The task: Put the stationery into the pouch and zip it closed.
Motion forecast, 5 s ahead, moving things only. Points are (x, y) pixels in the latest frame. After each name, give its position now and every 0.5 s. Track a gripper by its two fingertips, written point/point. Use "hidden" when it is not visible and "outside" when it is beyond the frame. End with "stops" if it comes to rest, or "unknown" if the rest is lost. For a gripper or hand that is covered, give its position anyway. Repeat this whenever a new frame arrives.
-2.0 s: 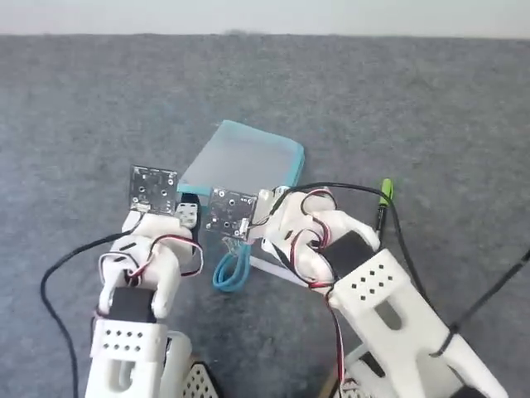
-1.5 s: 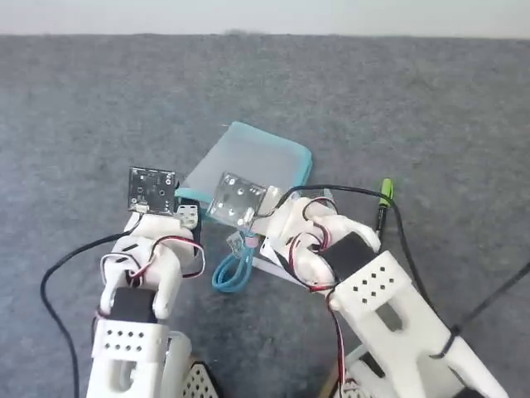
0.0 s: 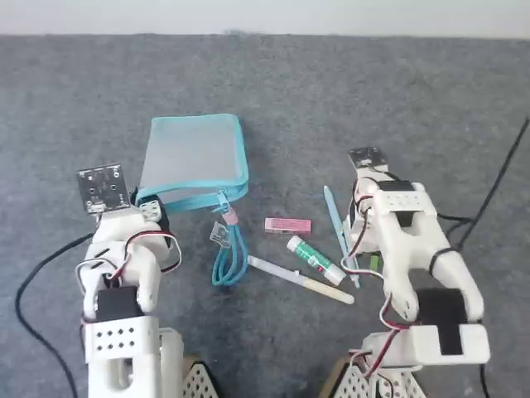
blue mesh zipper pouch: (194, 162) (194, 162) (199, 156) (199, 155) (199, 155) (214, 155) stops
green and black pen: (377, 225) (360, 221) (302, 216) (270, 213) (238, 211) (220, 165) (207, 148) (204, 143) stops
left gripper: (134, 192)/(142, 192) (134, 192)/(142, 192) (142, 182)/(150, 184) (145, 181)/(153, 183) (148, 180)/(156, 182) (170, 185)/(178, 187) stops
right gripper: (370, 226)/(384, 224) (357, 220)/(367, 218) (296, 218)/(305, 211) (264, 215)/(272, 208) (232, 212)/(238, 205) (228, 179)/(237, 170) (224, 176)/(240, 163) (219, 174)/(235, 161) (309, 210)/(328, 201) (325, 239)/(346, 232) (328, 241)/(344, 235)

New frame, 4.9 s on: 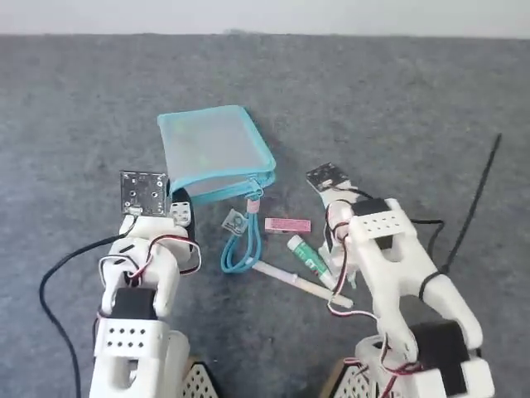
light blue pen: (338, 238) (331, 240) (340, 209) (329, 207) (327, 199) (304, 214) (281, 222) (266, 212) (243, 197) (234, 192) (233, 192)
right gripper: (329, 241)/(345, 235) (327, 239)/(336, 235) (333, 209)/(340, 203) (321, 207)/(327, 200) (318, 201)/(325, 193) (296, 218)/(303, 208) (276, 225)/(282, 216) (264, 217)/(269, 208) (244, 204)/(251, 196) stops

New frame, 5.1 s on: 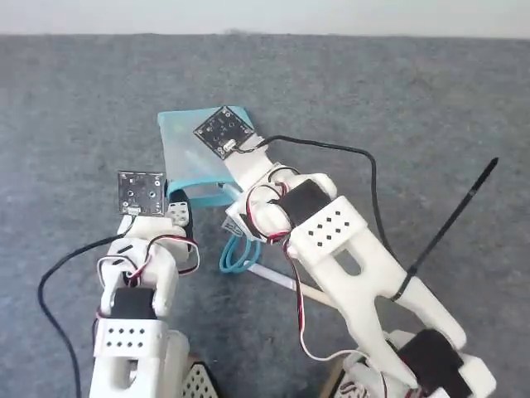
light blue pen: (233, 192) (233, 192) (229, 189) (226, 187) (222, 181) (222, 177) (222, 177) (222, 177) (221, 176) (217, 167) (219, 158)
right gripper: (241, 203)/(248, 194) (241, 203)/(249, 193) (241, 204)/(251, 192) (240, 204)/(253, 191) (243, 205)/(258, 191) (265, 209)/(275, 199) (249, 207)/(257, 199) (252, 199)/(259, 193) (251, 194)/(258, 188) (235, 200)/(242, 194) (243, 212)/(250, 206)

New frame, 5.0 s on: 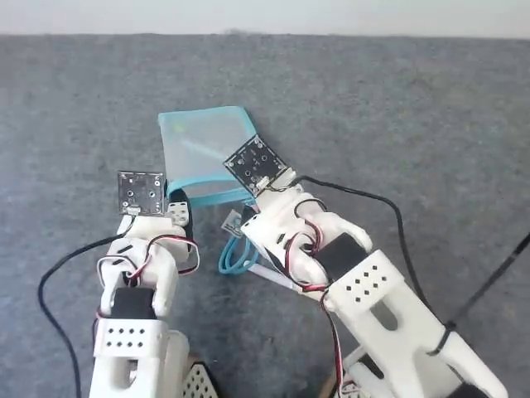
green and white glue stick: hidden hidden hidden hidden (314, 263) (314, 263) (313, 263) (313, 261) (313, 245) (277, 232) (241, 219)
right gripper: (243, 212)/(250, 206) (254, 207)/(261, 201) (261, 216)/(268, 209) (268, 224)/(276, 217) (299, 222)/(308, 215) (312, 243)/(327, 233) (305, 268)/(322, 255) (307, 265)/(321, 256) (307, 250)/(320, 242) (271, 237)/(283, 228) (235, 224)/(245, 213)

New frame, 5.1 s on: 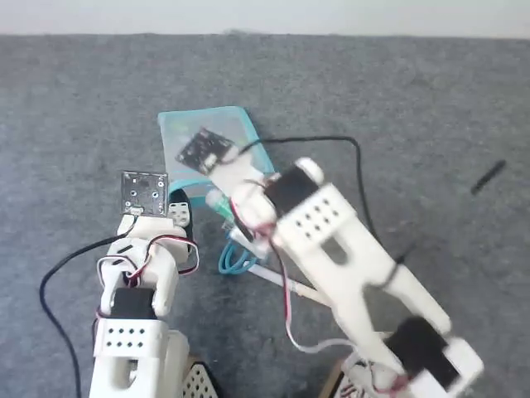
green and white glue stick: (234, 216) hidden (195, 154) (190, 146) (186, 141) stops
right gripper: (228, 221)/(238, 211) (215, 178)/(226, 169) (211, 171)/(230, 158) (267, 190)/(286, 179) (296, 217)/(311, 203) (286, 237)/(291, 216) (286, 235)/(289, 219) (289, 235)/(294, 221) (294, 234)/(303, 222) (303, 232)/(314, 222) (316, 229)/(328, 221)

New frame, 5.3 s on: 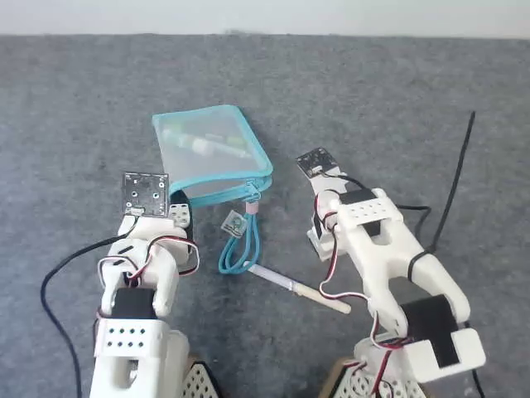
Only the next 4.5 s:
pink eraser: hidden hidden hidden hidden hidden hidden (267, 226) (241, 210) hidden hidden
right gripper: (324, 227)/(337, 220) (334, 227)/(347, 221) (335, 225)/(349, 218) (335, 228)/(349, 222) (326, 231)/(338, 224) (302, 233)/(313, 224) (278, 235)/(288, 225) (242, 220)/(252, 210) (209, 180)/(220, 171) (196, 167)/(214, 154)

